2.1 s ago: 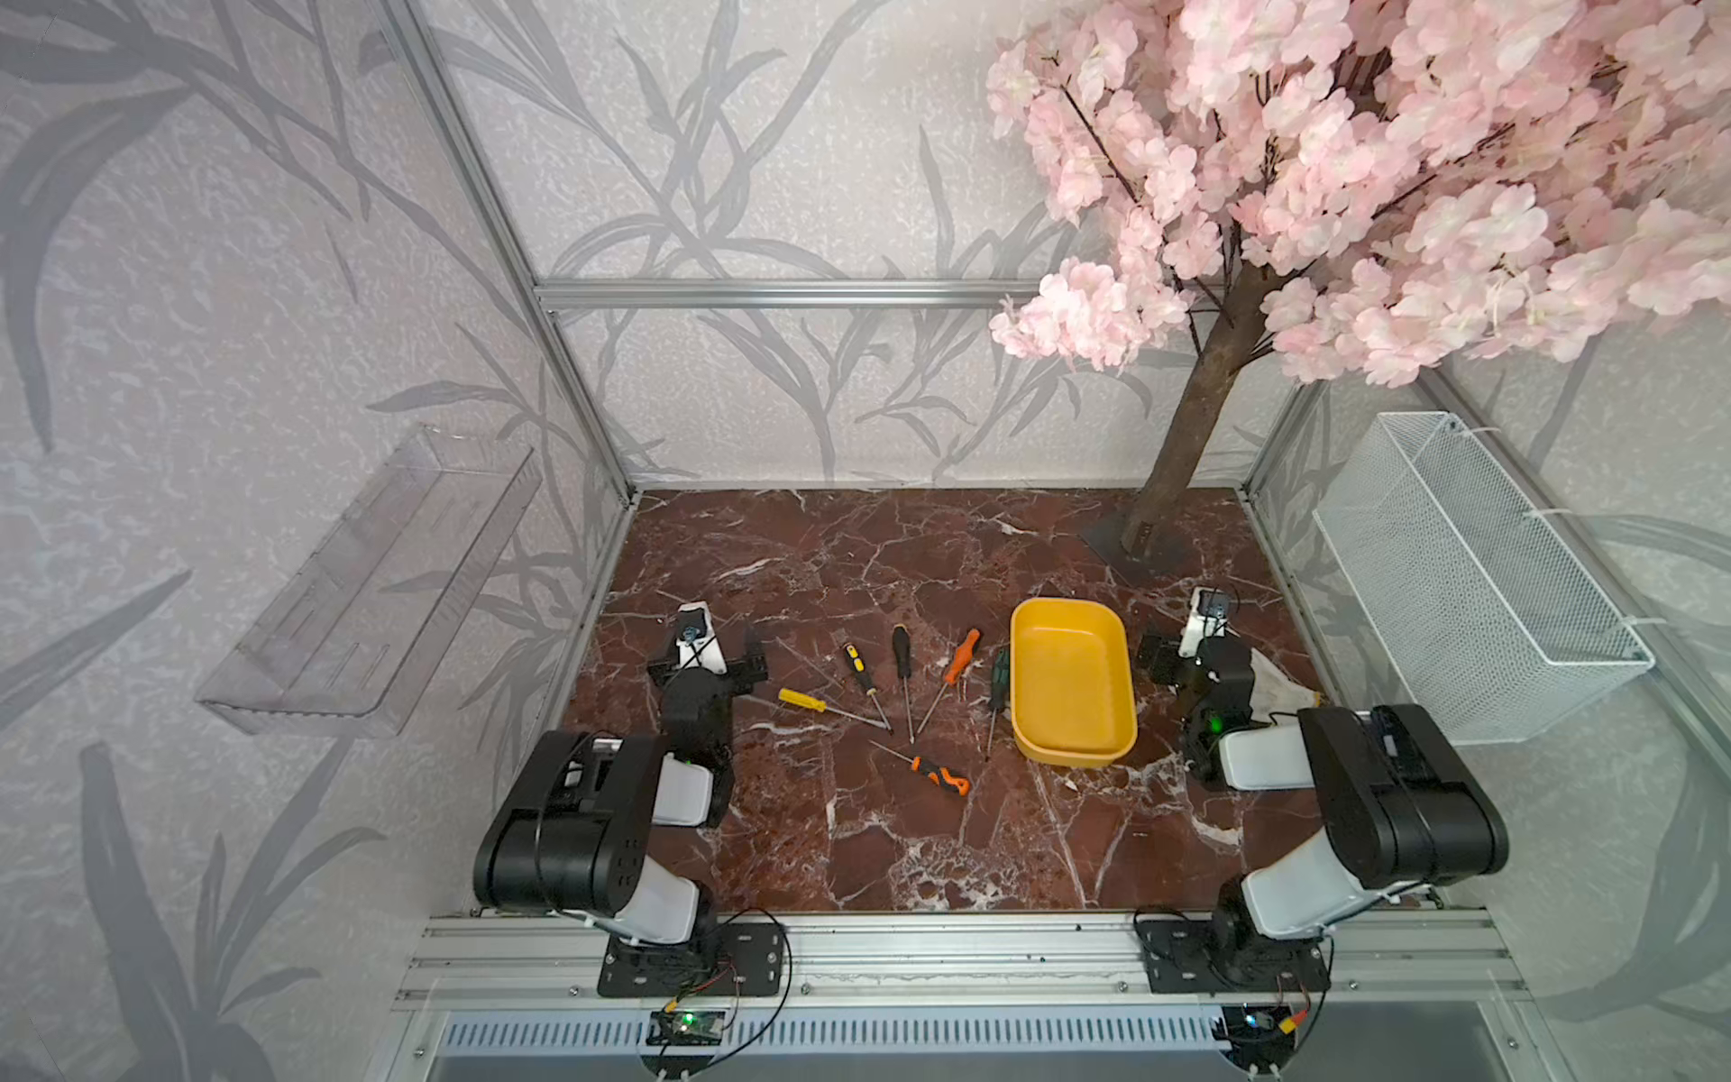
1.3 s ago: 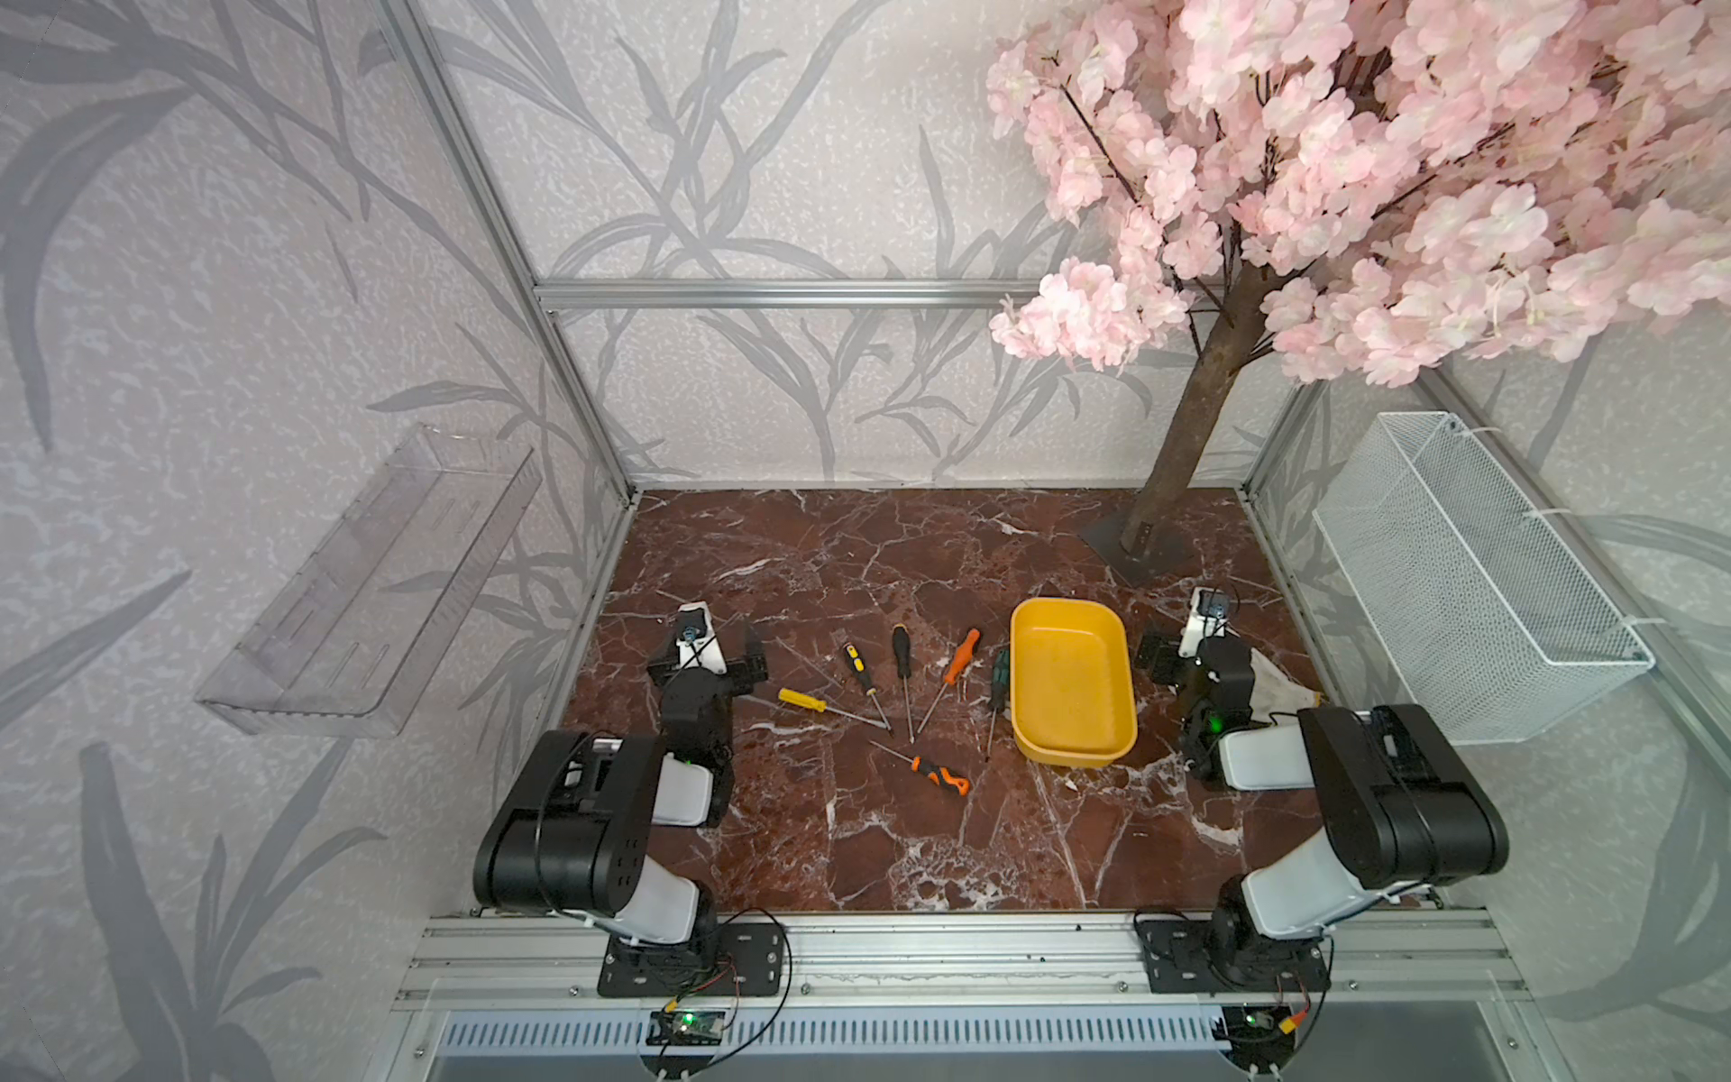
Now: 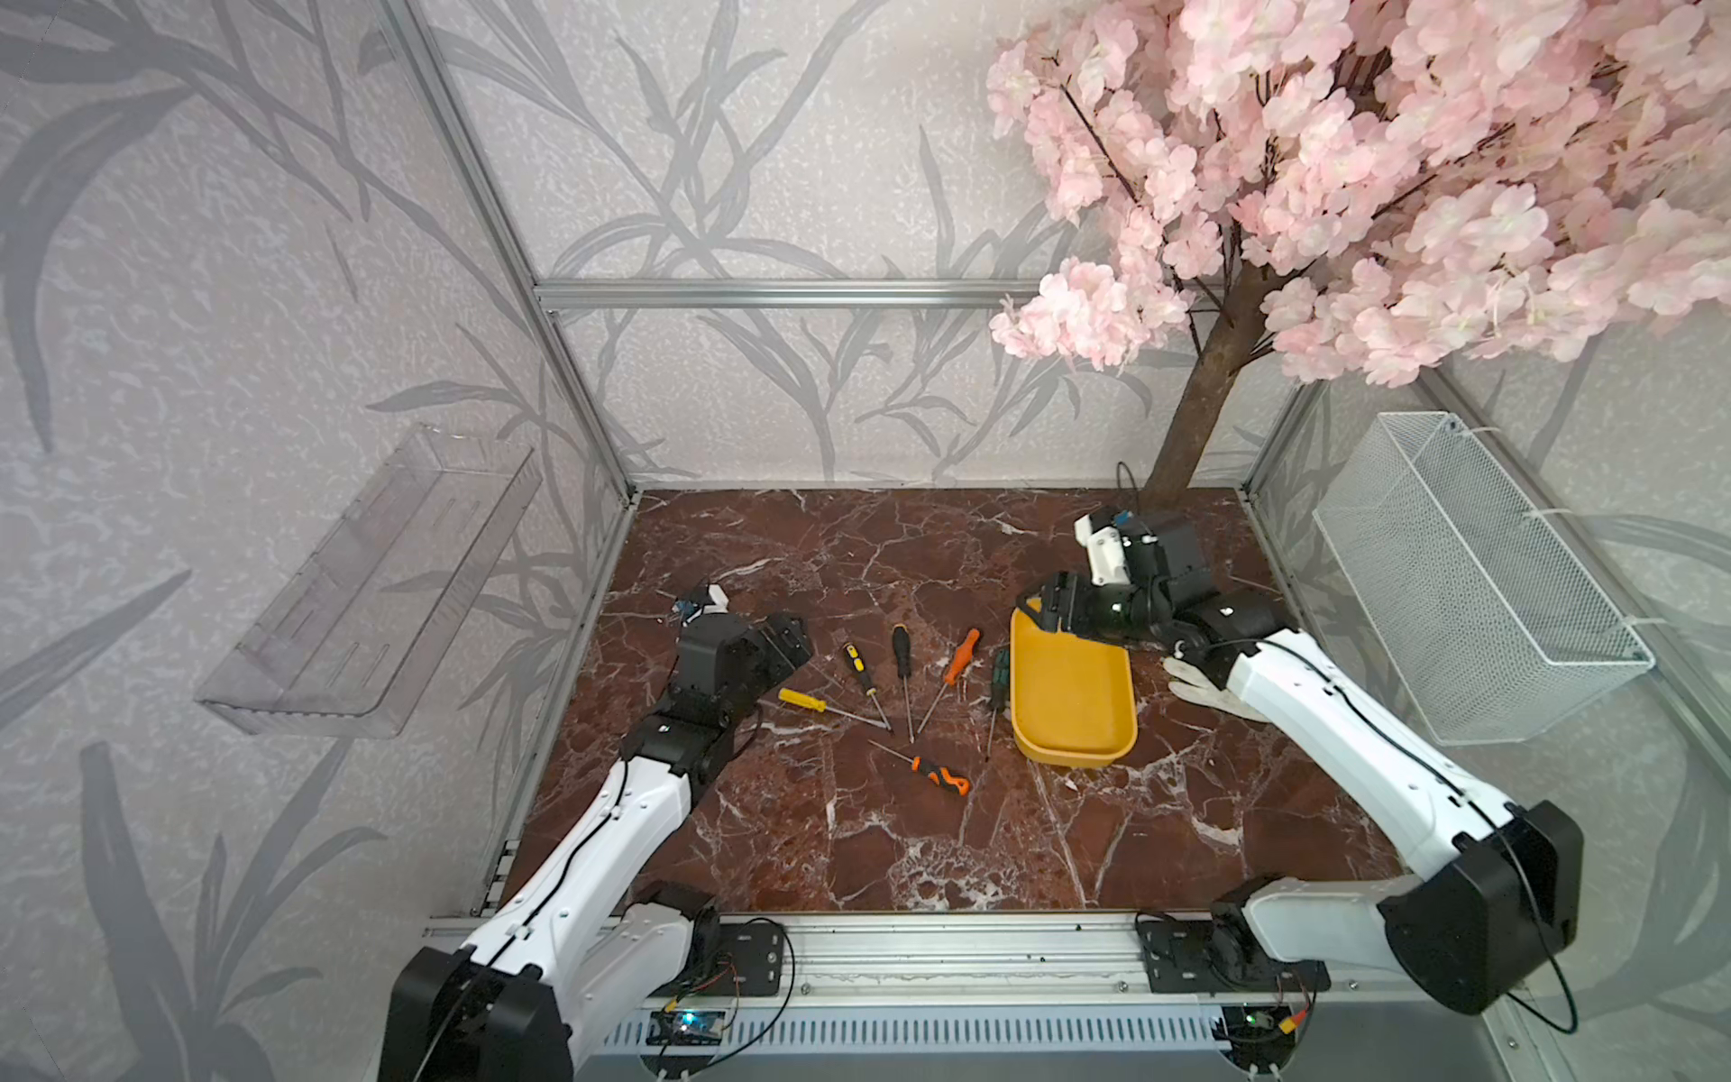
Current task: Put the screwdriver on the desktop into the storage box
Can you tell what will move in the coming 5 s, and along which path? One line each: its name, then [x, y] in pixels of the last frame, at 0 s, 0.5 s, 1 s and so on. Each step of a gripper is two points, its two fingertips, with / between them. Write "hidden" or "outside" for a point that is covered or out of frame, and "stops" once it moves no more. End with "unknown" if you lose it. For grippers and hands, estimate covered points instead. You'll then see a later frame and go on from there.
dark green screwdriver: [995, 698] [995, 698] [995, 698] [995, 698] [995, 698] [995, 689] [1019, 671] [1058, 670] [1061, 682] stops
robot's left gripper: [758, 650]/[802, 618] [782, 698]/[826, 664] [784, 699]/[829, 665] [785, 700]/[830, 666] [785, 709]/[830, 674] [790, 711]/[834, 677] [822, 696]/[868, 666] [863, 695]/[913, 670] stops
robot's right gripper: [1022, 598]/[1062, 609] [943, 666]/[986, 668] [956, 668]/[1002, 672] [974, 673]/[1017, 677] [983, 684]/[1013, 687] [986, 686]/[1001, 687] [995, 639]/[1010, 639] [1060, 640]/[1077, 640] [1046, 663]/[1061, 662] [1036, 663]/[1060, 663] [1037, 649]/[1070, 648]

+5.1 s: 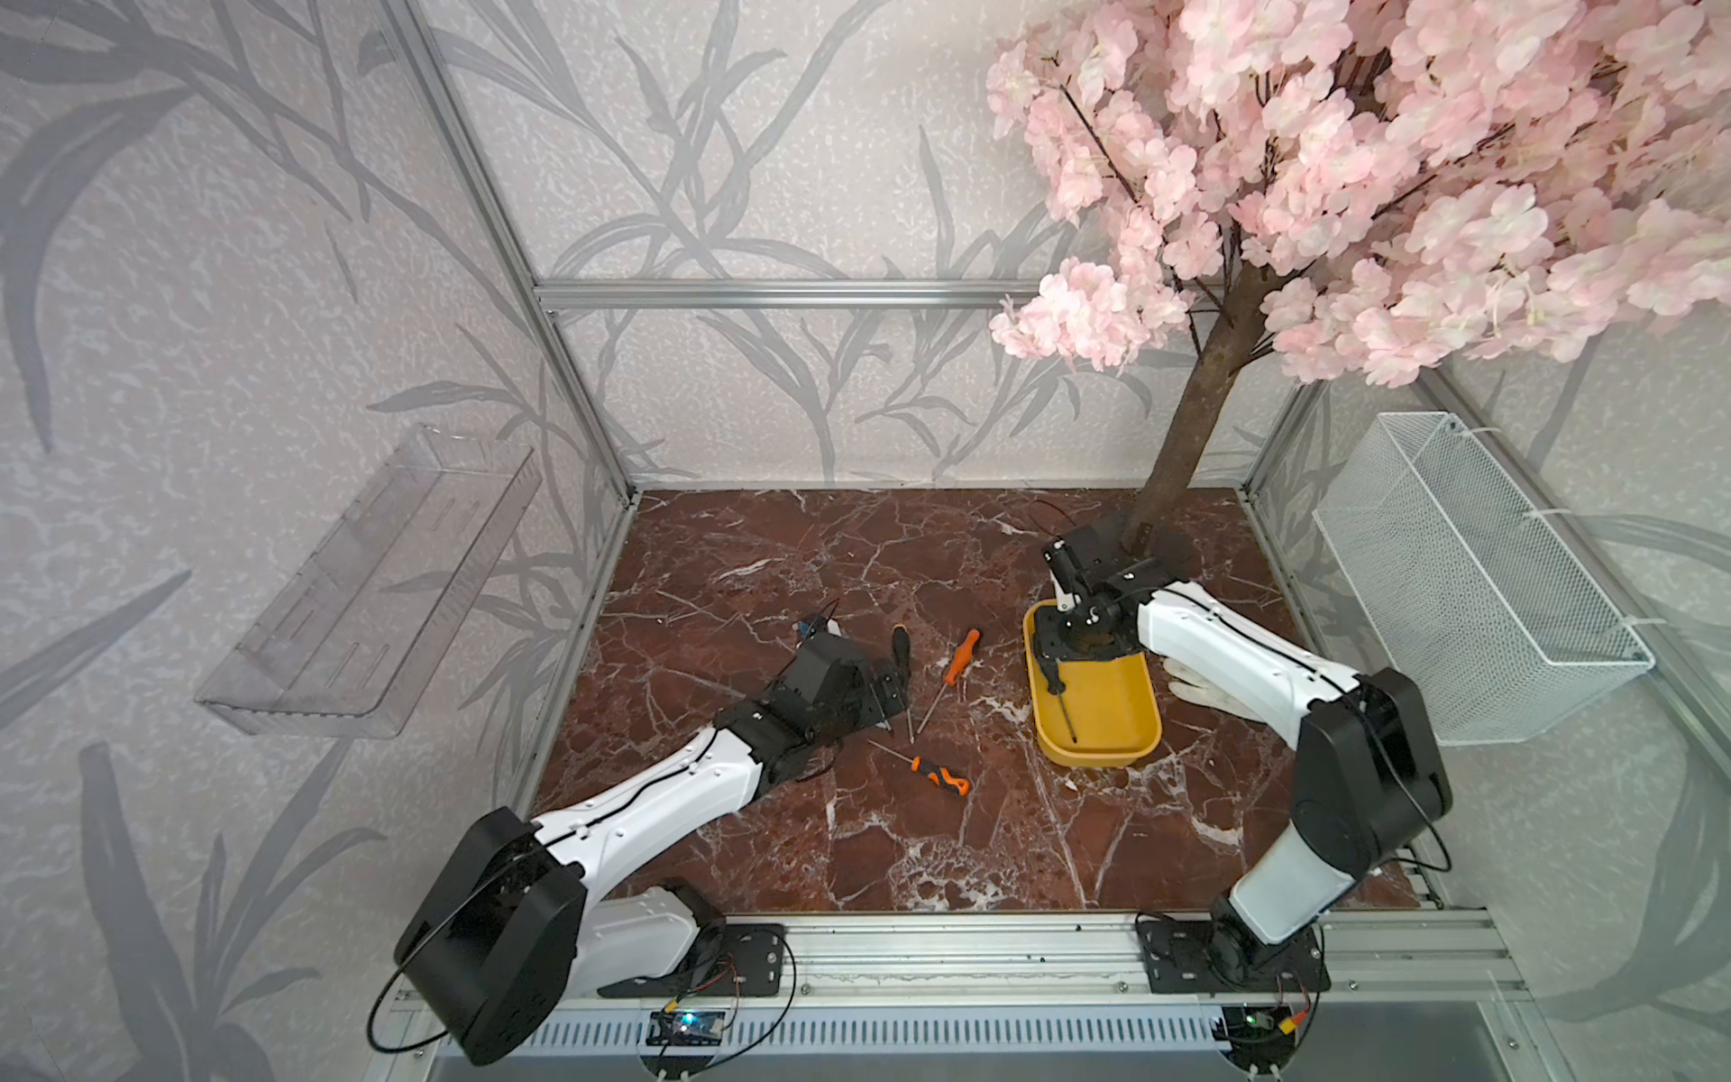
long orange screwdriver: [949, 676] [949, 676] [949, 676] [949, 676] [949, 676] [956, 681] [964, 686] [983, 665] [1055, 660] [1084, 675] [1081, 680]
robot's left gripper: [853, 702]/[906, 679] [829, 709]/[879, 683] [809, 724]/[857, 694] [807, 726]/[855, 696] [804, 728]/[852, 697] [803, 732]/[850, 701] [804, 730]/[851, 699] [814, 727]/[861, 697] [903, 680]/[952, 663] [975, 698]/[1026, 694] [976, 703]/[1028, 700]
robot's right gripper: [1039, 646]/[1073, 646] [995, 665]/[1028, 662] [955, 694]/[988, 691] [944, 671]/[975, 673] [946, 662]/[970, 665] [953, 669]/[970, 671] [959, 674]/[971, 675] [965, 647]/[977, 648] [1046, 625]/[1059, 626] [1079, 641]/[1093, 640] [1069, 654]/[1082, 653]

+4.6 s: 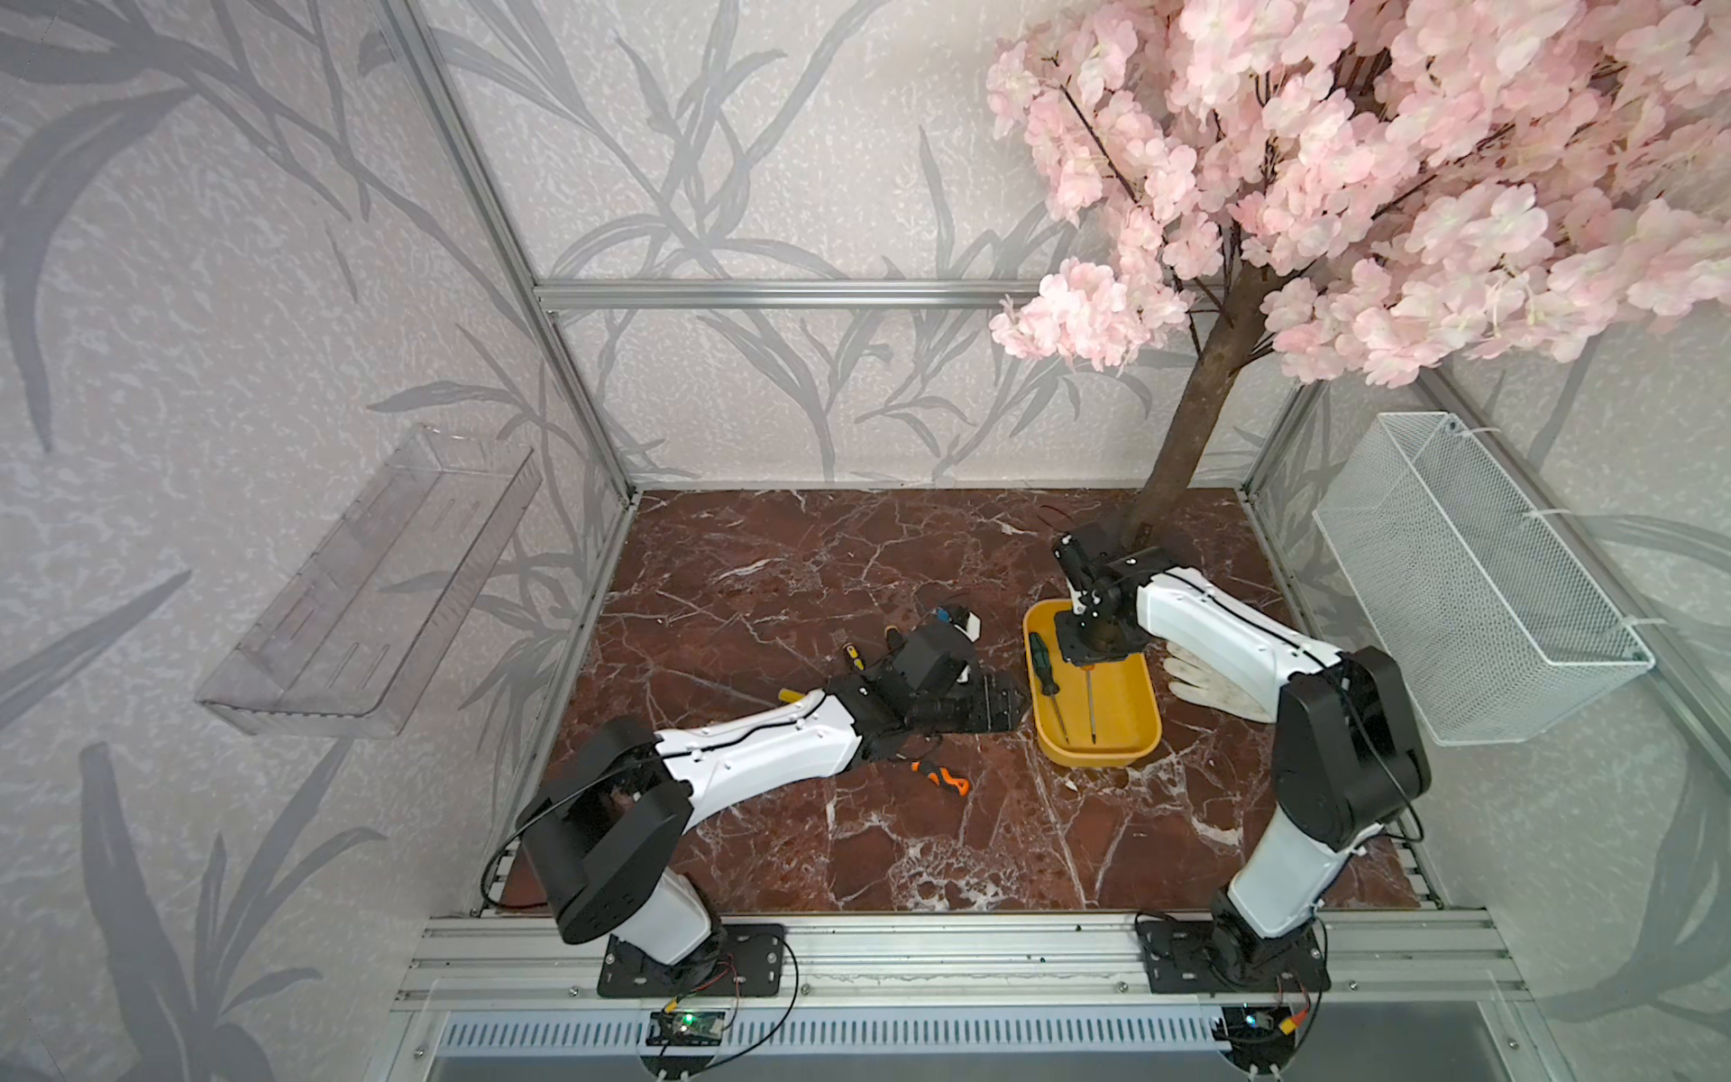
black screwdriver: [906, 679] [906, 679] [906, 679] [906, 679] [906, 679] [906, 679] [906, 679] [906, 679] [910, 681] [928, 675] [964, 668]
robot's left gripper: [979, 701]/[1030, 698] [973, 705]/[1025, 702] [958, 706]/[1010, 702] [938, 695]/[991, 689] [865, 682]/[921, 663] [797, 695]/[851, 663] [776, 717]/[828, 680] [771, 721]/[822, 683] [771, 721]/[822, 682] [777, 719]/[828, 681] [853, 701]/[904, 679]
robot's right gripper: [1078, 652]/[1092, 651] [1067, 653]/[1080, 652] [1057, 659]/[1078, 657] [1057, 644]/[1085, 643] [1007, 627]/[1040, 624] [914, 640]/[944, 633] [885, 655]/[912, 649] [892, 667]/[914, 662] [893, 668]/[907, 664] [896, 666]/[905, 664] [940, 638]/[950, 636]

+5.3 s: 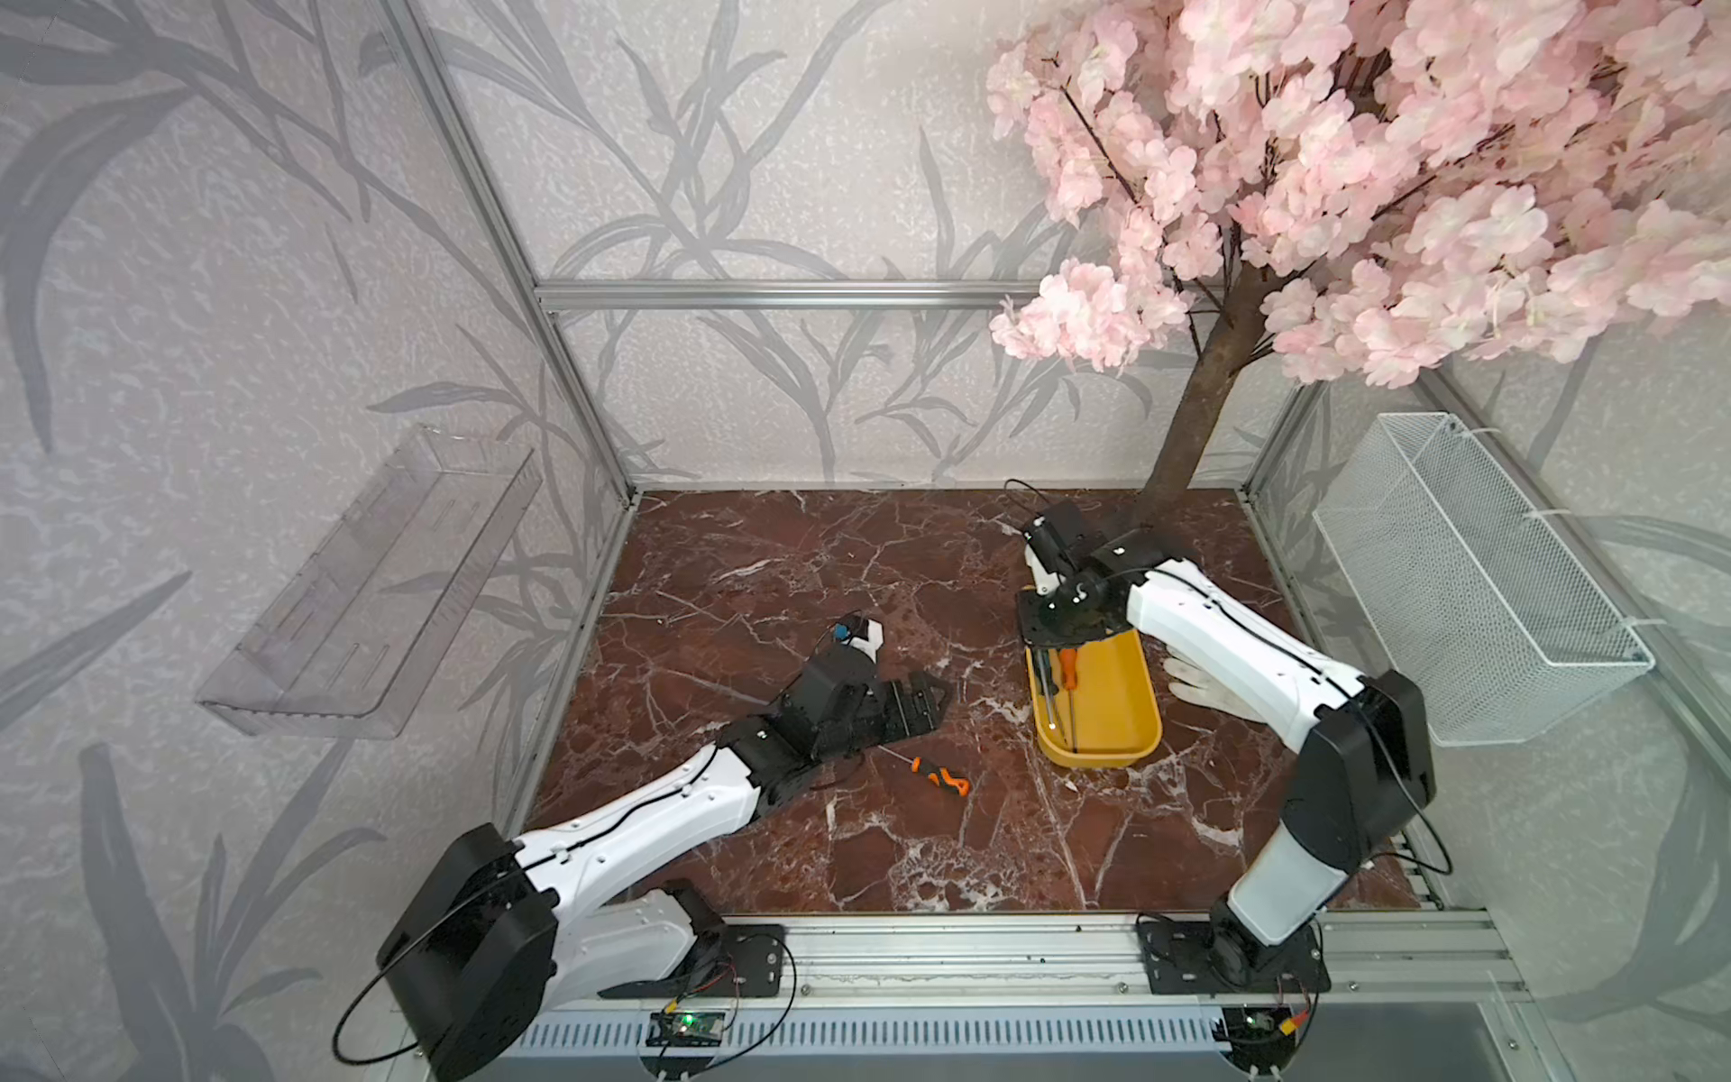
black screwdriver: [1044, 665] [1082, 674] [1096, 686] [1106, 690] [1115, 690] [1117, 690] [1117, 690] [1117, 690] hidden hidden hidden
robot's left gripper: [898, 703]/[950, 689] [928, 710]/[982, 700] [924, 707]/[979, 697] [921, 705]/[976, 695] [913, 707]/[968, 697] [842, 697]/[888, 667] [815, 707]/[855, 673] [909, 724]/[950, 715] [938, 758]/[967, 760] [950, 807]/[971, 812] [967, 743]/[1004, 753]
robot's right gripper: [1025, 636]/[1035, 635] [1084, 649]/[1095, 649] [1083, 658]/[1093, 659] [1075, 658]/[1099, 659] [1070, 636]/[1100, 638] [1052, 654]/[1081, 655] [1007, 679]/[1036, 676] [989, 734]/[1013, 729] [1014, 752]/[1037, 746] [1026, 736]/[1051, 732] [1029, 733]/[1054, 729]

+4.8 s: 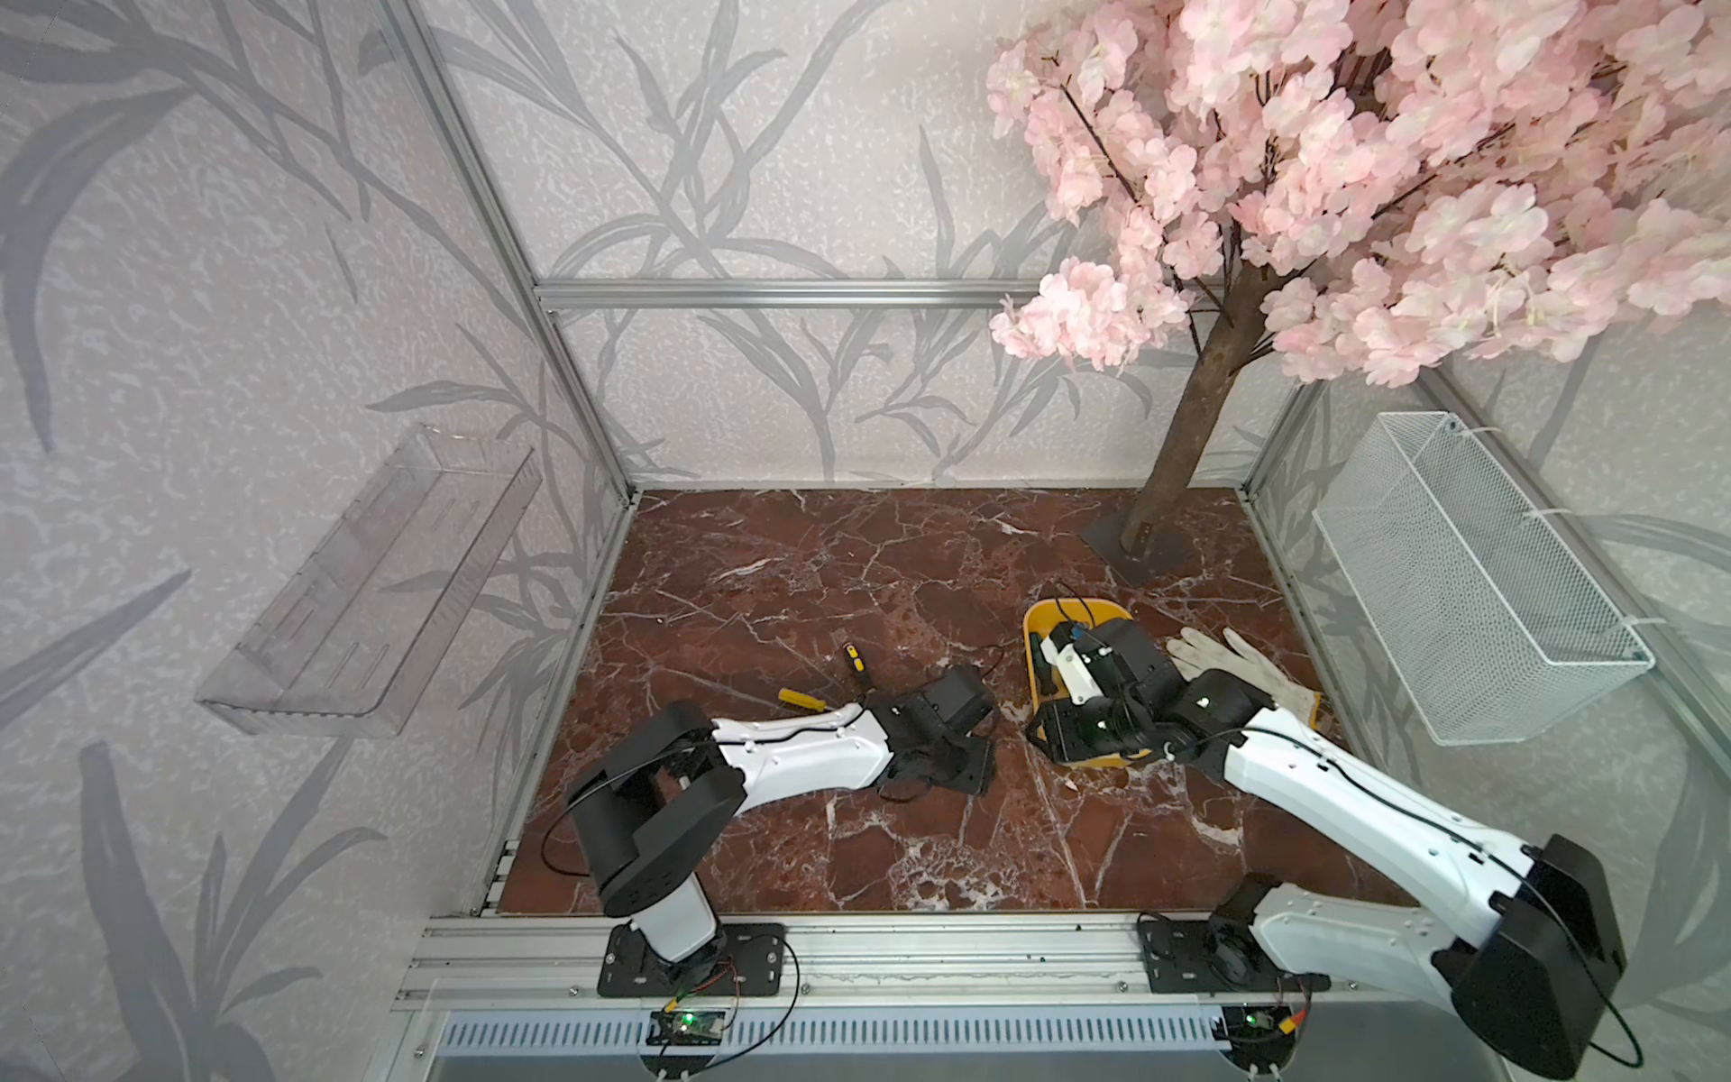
yellow storage box: [1093, 682] [1093, 682] [1093, 682] [1093, 682] [1093, 682] [1088, 682] [1028, 684] [999, 687] stops
dark green screwdriver: [1052, 684] [1052, 684] [1052, 684] [1052, 684] [1052, 684] [1045, 682] [987, 684] [956, 687] stops
long orange screwdriver: hidden hidden [1068, 682] [1068, 682] [1068, 682] [1066, 679] [1006, 681] [973, 684] stops
black screwdriver: hidden hidden hidden hidden [1117, 690] [1115, 687] [1055, 689] [1031, 690] stops
robot's left gripper: [962, 766]/[996, 774] [945, 705]/[1001, 724] [917, 683]/[958, 700] [920, 691]/[947, 702] [936, 694]/[944, 697] [933, 689]/[943, 691] [948, 663]/[958, 664] [982, 655]/[991, 655] [1004, 671]/[1014, 671] [984, 673]/[1016, 673] [895, 655]/[947, 647]
robot's right gripper: [1029, 734]/[1053, 729] [1034, 728]/[1059, 724] [1045, 723]/[1070, 719] [1050, 718]/[1075, 715] [1125, 687]/[1163, 701] [1128, 701]/[1153, 710] [1077, 709]/[1080, 709] [1037, 705]/[1054, 706] [1073, 696]/[1094, 699] [1084, 694]/[1107, 698] [1052, 685]/[1079, 687]

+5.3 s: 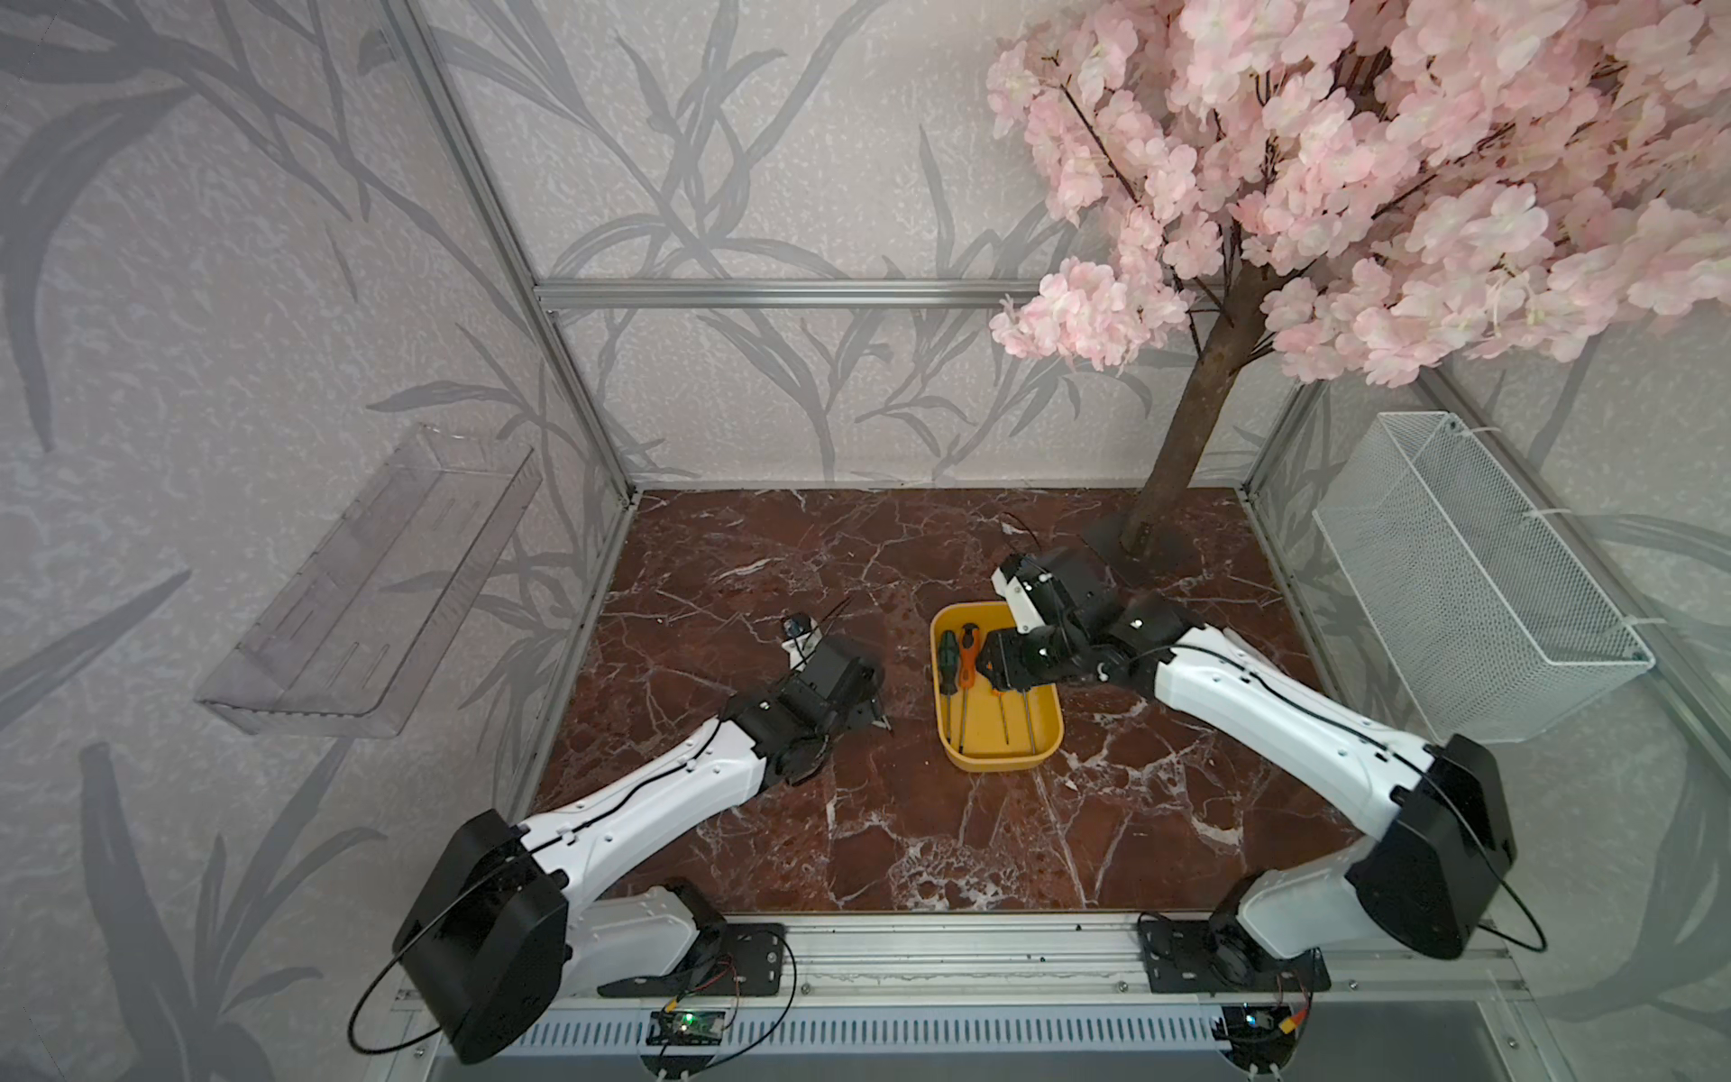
yellow and black screwdriver: [865, 682] [865, 682] [865, 682] [865, 682] [866, 681] [868, 679] [904, 676] [973, 682] [1010, 689] stops
robot's left gripper: [821, 701]/[869, 682] [773, 715]/[824, 681] [762, 726]/[811, 690] [763, 729]/[811, 693] [768, 729]/[815, 694] [770, 728]/[817, 693] [773, 717]/[820, 683] [806, 712]/[851, 683] stops
robot's right gripper: [978, 666]/[1004, 662] [879, 655]/[904, 648] [855, 671]/[879, 663] [850, 680]/[872, 672] [850, 685]/[866, 678] [854, 684]/[864, 679] [868, 658]/[879, 654] [968, 654]/[979, 653] [1003, 659]/[1014, 659] [1001, 665]/[1017, 665] [999, 649]/[1018, 649]

